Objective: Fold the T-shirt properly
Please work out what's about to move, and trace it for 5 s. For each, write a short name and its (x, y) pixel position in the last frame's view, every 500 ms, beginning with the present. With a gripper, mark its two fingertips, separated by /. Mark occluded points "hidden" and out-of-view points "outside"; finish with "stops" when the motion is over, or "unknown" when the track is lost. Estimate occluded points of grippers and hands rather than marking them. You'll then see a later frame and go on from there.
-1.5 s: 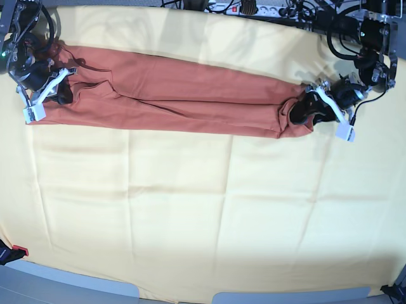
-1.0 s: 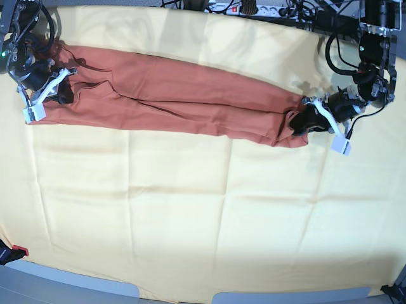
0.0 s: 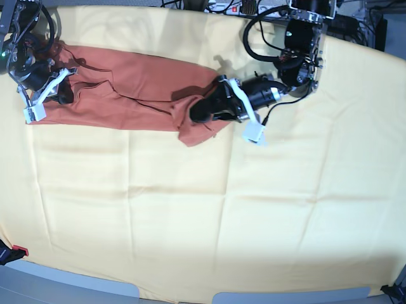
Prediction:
reddish-brown T-shirt: (127, 93) (143, 95) (160, 97) (166, 95) (160, 95) (147, 93) (133, 92) stops
robot's left gripper: (194, 117)/(193, 116) (239, 130)/(238, 129) (293, 128)/(292, 128) (314, 120)/(312, 120) (291, 119)/(290, 118) (245, 117)/(244, 115) (194, 110)/(193, 109) (188, 115)/(174, 99) (208, 126)/(207, 126) (207, 110)/(206, 110) (218, 112)/(218, 112)
robot's right gripper: (78, 99)/(77, 99) (78, 97)/(77, 98) (78, 97)/(77, 98) (78, 97)/(77, 98) (78, 97)/(77, 98) (78, 97)/(78, 97) (78, 95)/(78, 96) (79, 96)/(78, 96) (80, 99)/(79, 99) (83, 129)/(66, 136) (34, 109)/(19, 109)

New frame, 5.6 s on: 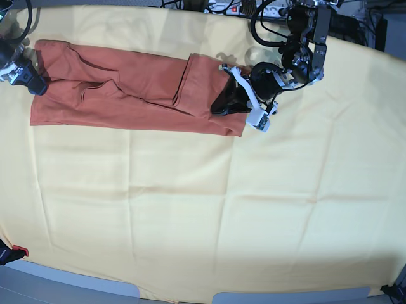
reddish-brown T-shirt: (134, 91) (135, 92) (135, 92) (130, 91) (115, 92) (119, 92) (136, 92) (149, 92) (154, 92) stops
robot's left gripper: (218, 113)/(218, 113) (219, 115)/(219, 115) (219, 115)/(218, 115) (224, 133)/(224, 132) (276, 141)/(276, 141) (279, 136)/(279, 136) (279, 136)/(279, 136) (279, 136)/(279, 136) (279, 135)/(278, 135) stops
robot's right gripper: (46, 89)/(39, 85) (69, 88)/(62, 85) (68, 75)/(66, 75) (63, 75)/(62, 75) (32, 91)/(31, 91) (16, 108)/(15, 108) (78, 113)/(77, 115) (154, 92)/(153, 93) (177, 97)/(170, 107) (209, 84)/(196, 109) (183, 105)/(182, 108)

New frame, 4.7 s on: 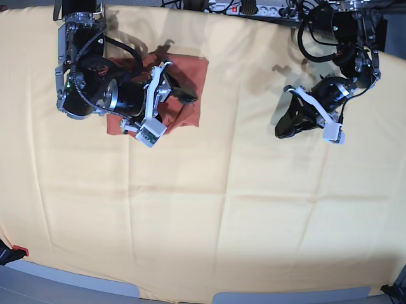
robot's right gripper: (196, 98)/(185, 115) (190, 96)/(176, 116) (175, 101)/(160, 122) (153, 105)/(136, 124) (167, 75)/(153, 95) (140, 65)/(124, 84) (136, 78)/(134, 80) (176, 76)/(175, 78) (218, 55)/(216, 58) (242, 42)/(229, 72) (191, 77)/(178, 98)

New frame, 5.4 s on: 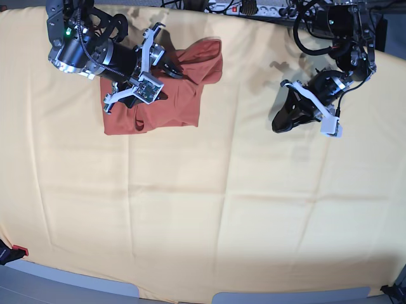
reddish-brown T-shirt: (156, 88) (156, 88) (159, 91) (165, 94) (166, 96) stops
robot's right gripper: (183, 74)/(170, 95) (180, 98)/(179, 100) (207, 130)/(206, 132) (232, 148)/(231, 149) (236, 152)/(212, 179) (191, 115)/(190, 116) (182, 85)/(182, 86) (193, 105)/(192, 106) (180, 108)/(179, 110) (192, 89)/(192, 90) (214, 119)/(213, 120)

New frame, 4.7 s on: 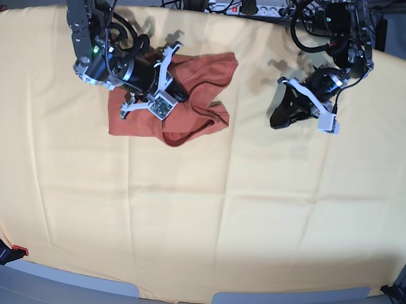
reddish-brown T-shirt: (166, 96) (169, 99) (170, 99) (171, 99) (171, 99) (171, 99) (171, 99) (172, 100) (174, 100) (176, 98) (176, 95)
robot's left gripper: (273, 125)/(273, 125) (273, 125)/(272, 124) (258, 108)/(257, 108) (185, 51)/(185, 51) (192, 39)/(192, 39) (193, 55)/(193, 54) (193, 68)/(193, 68) (190, 74)/(190, 73) (195, 81)/(195, 81) (214, 106)/(214, 106) (224, 149)/(223, 149)
robot's right gripper: (190, 98)/(189, 99) (233, 123)/(232, 124) (156, 166)/(155, 167) (140, 140)/(140, 140) (133, 136)/(132, 136) (130, 138)/(129, 139) (130, 140)/(129, 141) (134, 132)/(133, 133) (134, 111)/(133, 111) (140, 75)/(139, 76) (143, 72)/(142, 72)

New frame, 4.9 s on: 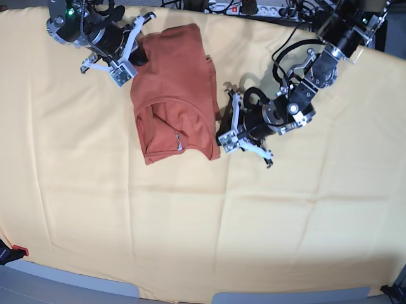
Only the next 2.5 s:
robot's left gripper: (221, 143)/(221, 143) (249, 174)/(249, 174) (257, 171)/(257, 170) (255, 164)/(255, 164) (234, 130)/(234, 130) (211, 100)/(211, 100)
robot's right gripper: (149, 62)/(148, 63) (126, 77)/(125, 78) (134, 59)/(133, 60) (166, 37)/(165, 37) (155, 96)/(154, 97) (165, 109)/(164, 110)

